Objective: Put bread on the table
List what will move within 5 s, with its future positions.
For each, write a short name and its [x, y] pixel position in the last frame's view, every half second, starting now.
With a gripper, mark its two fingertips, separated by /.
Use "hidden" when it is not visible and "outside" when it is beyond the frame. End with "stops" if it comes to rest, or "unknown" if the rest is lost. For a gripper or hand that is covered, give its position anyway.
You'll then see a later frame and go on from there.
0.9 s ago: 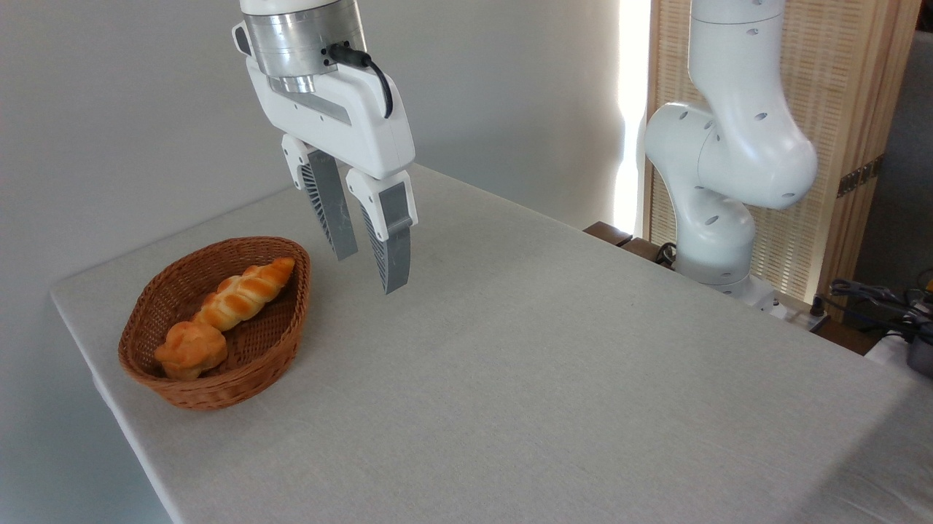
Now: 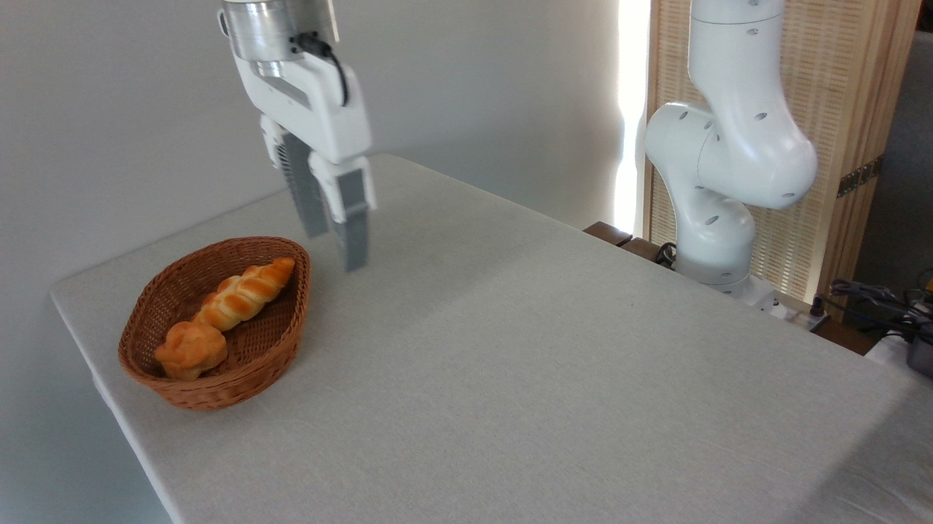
round golden bread bun: [191, 349] [191, 349] [191, 350] [190, 353] [187, 353] [183, 340] [197, 303] [308, 288] [380, 346] [383, 358] [388, 370]
robot gripper: [356, 268]/[316, 236] [265, 309]/[240, 269] [211, 351]/[197, 307] [209, 377]/[203, 337] [202, 371]/[201, 345] [197, 348]/[195, 332] [210, 303]/[207, 288] [315, 285]/[309, 272] [383, 348]/[388, 329] [388, 364]/[394, 341] [390, 376]/[395, 330]

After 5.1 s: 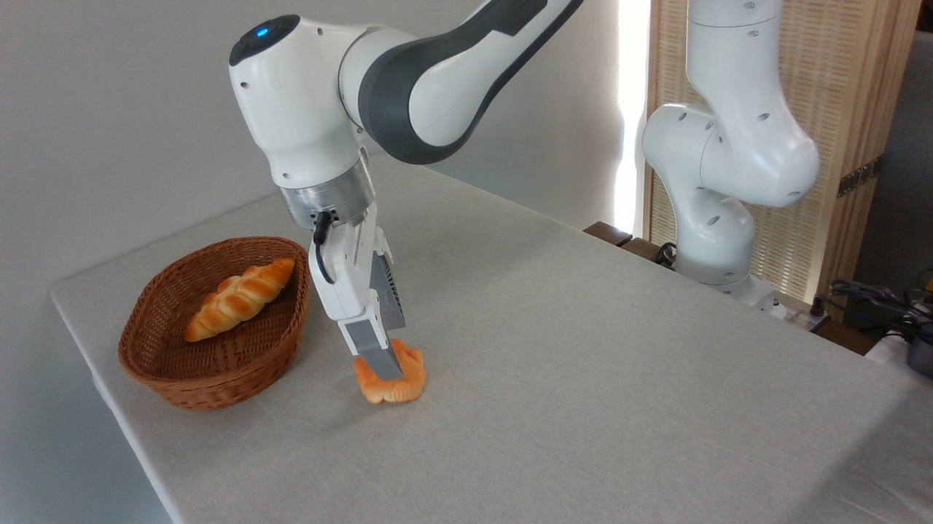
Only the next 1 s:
robot gripper: [391, 378]/[395, 327] [363, 344]/[351, 301] [370, 314]/[325, 278]

